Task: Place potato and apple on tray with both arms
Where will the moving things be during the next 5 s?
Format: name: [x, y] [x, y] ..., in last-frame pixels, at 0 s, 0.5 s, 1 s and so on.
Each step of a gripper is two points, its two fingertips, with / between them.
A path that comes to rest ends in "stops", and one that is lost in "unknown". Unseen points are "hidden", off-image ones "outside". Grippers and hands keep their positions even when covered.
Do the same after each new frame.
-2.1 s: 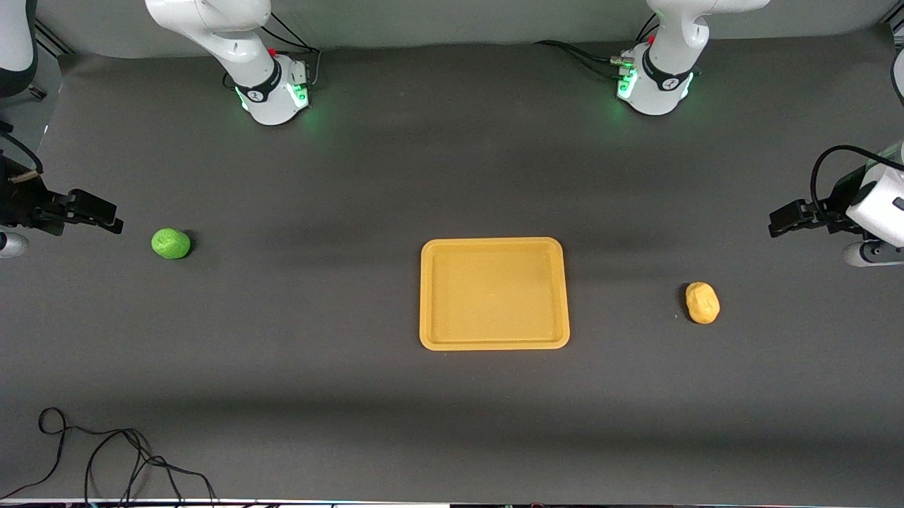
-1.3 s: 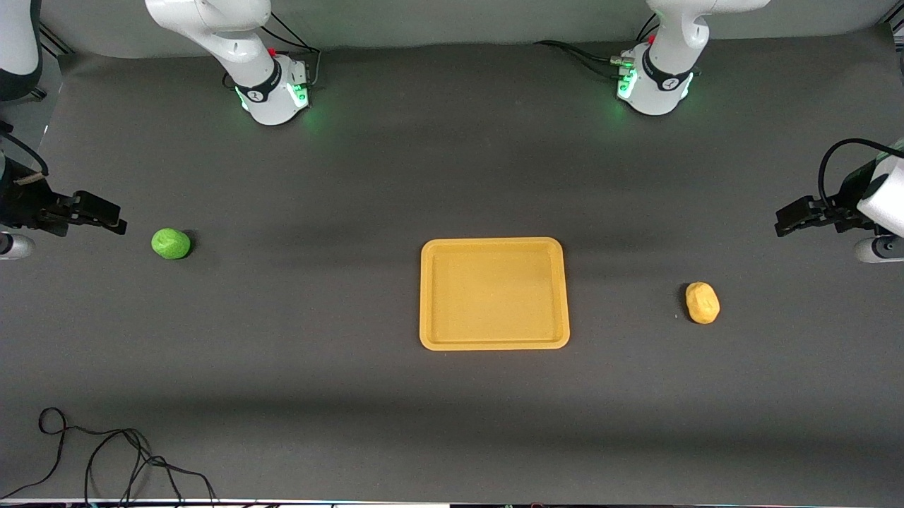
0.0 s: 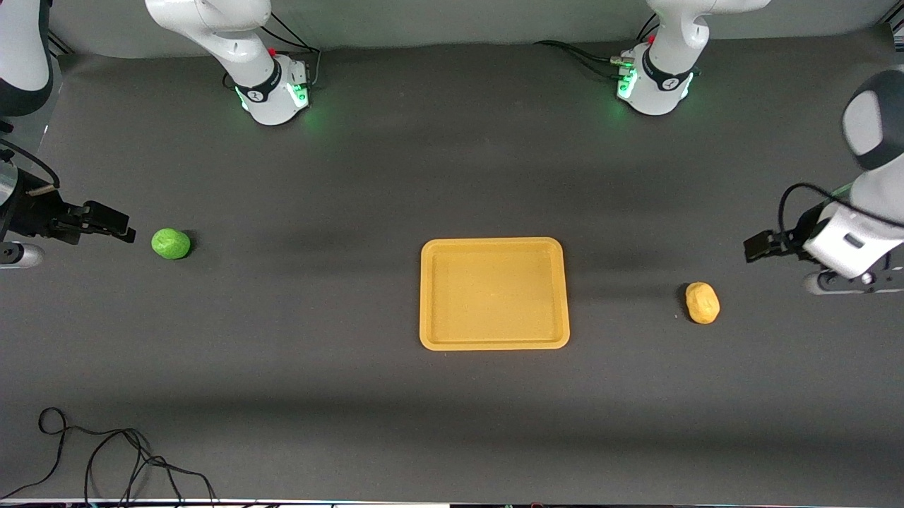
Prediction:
yellow potato: [702, 302] [702, 302] [699, 302] [694, 302] [622, 295] hidden hidden hidden hidden [545, 291] [545, 291]
robot's left gripper: [750, 255]/[797, 253] [709, 288]/[748, 284] [689, 303]/[726, 300] [690, 302]/[714, 300] [619, 300]/[644, 294] [516, 281]/[539, 276] [531, 290]/[555, 285] [532, 289]/[556, 285] [533, 300]/[571, 293] [608, 306]/[653, 296] [733, 263]/[786, 254]
robot's right gripper: [80, 239]/[131, 237] [79, 239]/[130, 238] [79, 239]/[129, 238] [78, 239]/[128, 239] [63, 242]/[113, 243] [47, 241]/[97, 240] [30, 194]/[76, 194] [63, 191]/[106, 190] [102, 221]/[141, 221] [131, 237]/[168, 237] [150, 238]/[184, 239]

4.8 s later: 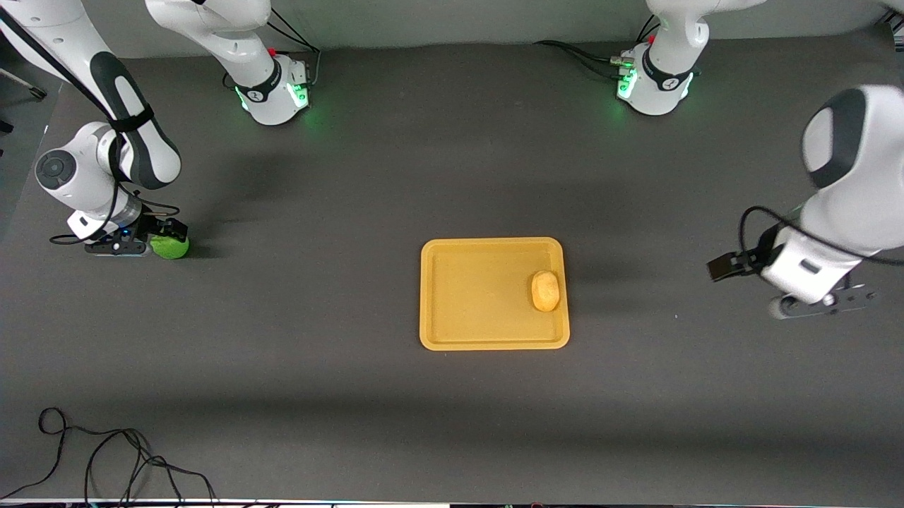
green apple: [171, 244] [154, 260] [137, 276] [281, 288] [433, 282] [473, 282] [480, 285] [488, 289] stops
robot's left gripper: [710, 277]/[761, 269] [741, 249]/[794, 241] [785, 233]/[842, 227] [786, 227]/[842, 223] [786, 218]/[843, 215] [785, 219]/[842, 219] [777, 219]/[832, 220] [777, 221]/[833, 224] [777, 217]/[833, 220] stops
robot's right gripper: [146, 238]/[182, 238] [151, 251]/[179, 250] [99, 274]/[135, 270] [248, 284]/[288, 283] [432, 270]/[465, 276] [473, 274]/[502, 280] [471, 284]/[499, 289] [465, 283]/[502, 290] [423, 269]/[465, 283] [287, 261]/[341, 264] [139, 235]/[194, 233]

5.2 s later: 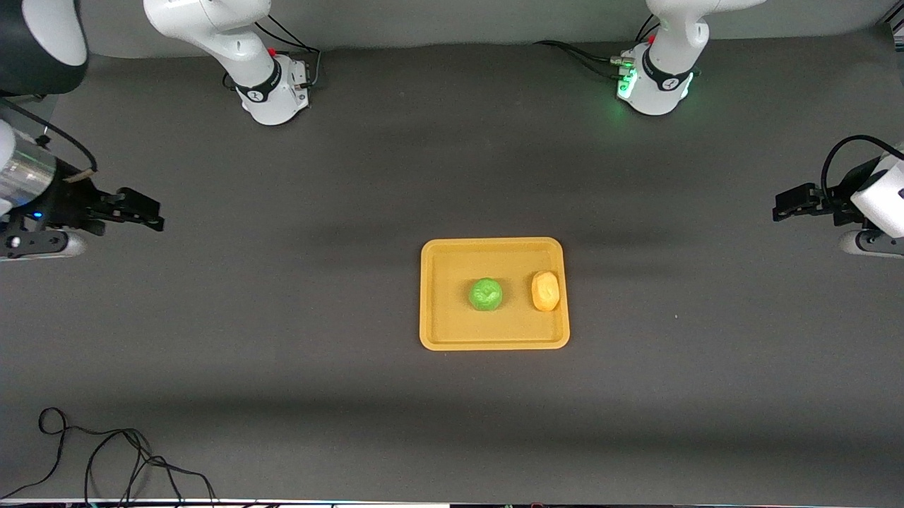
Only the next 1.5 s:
robot's left gripper: [776, 214]/[832, 218] [770, 214]/[826, 219] [760, 214]/[816, 219] [750, 213]/[804, 219]
robot's right gripper: [109, 230]/[162, 226] [68, 228]/[121, 226] stops

